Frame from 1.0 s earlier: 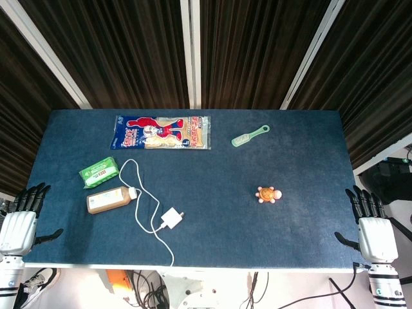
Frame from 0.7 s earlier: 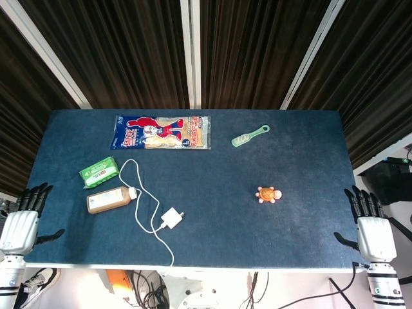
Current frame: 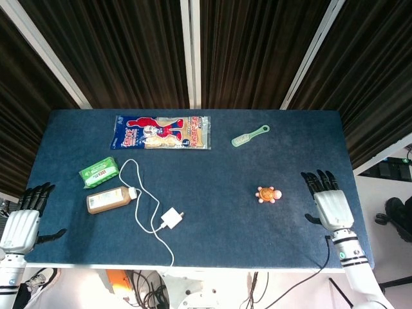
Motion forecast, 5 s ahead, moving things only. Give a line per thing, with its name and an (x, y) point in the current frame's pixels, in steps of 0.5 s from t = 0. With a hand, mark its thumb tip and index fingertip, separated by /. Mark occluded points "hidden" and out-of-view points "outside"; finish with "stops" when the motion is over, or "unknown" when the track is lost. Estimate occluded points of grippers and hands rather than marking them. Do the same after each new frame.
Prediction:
left robot hand: (66, 229)/(55, 185) (63, 231)/(50, 187) (59, 232)/(45, 187) (58, 231)/(44, 187) (59, 231)/(45, 187) (60, 231)/(46, 187) (59, 231)/(45, 187) stops
right robot hand: (305, 215)/(301, 173) (282, 204)/(274, 173) (269, 200)/(262, 183) (264, 198)/(258, 185) (265, 199)/(260, 185) (272, 201)/(263, 173) (269, 200)/(265, 185) (268, 199)/(263, 185) (274, 202)/(268, 181) (271, 200)/(266, 184) (268, 199)/(263, 183)

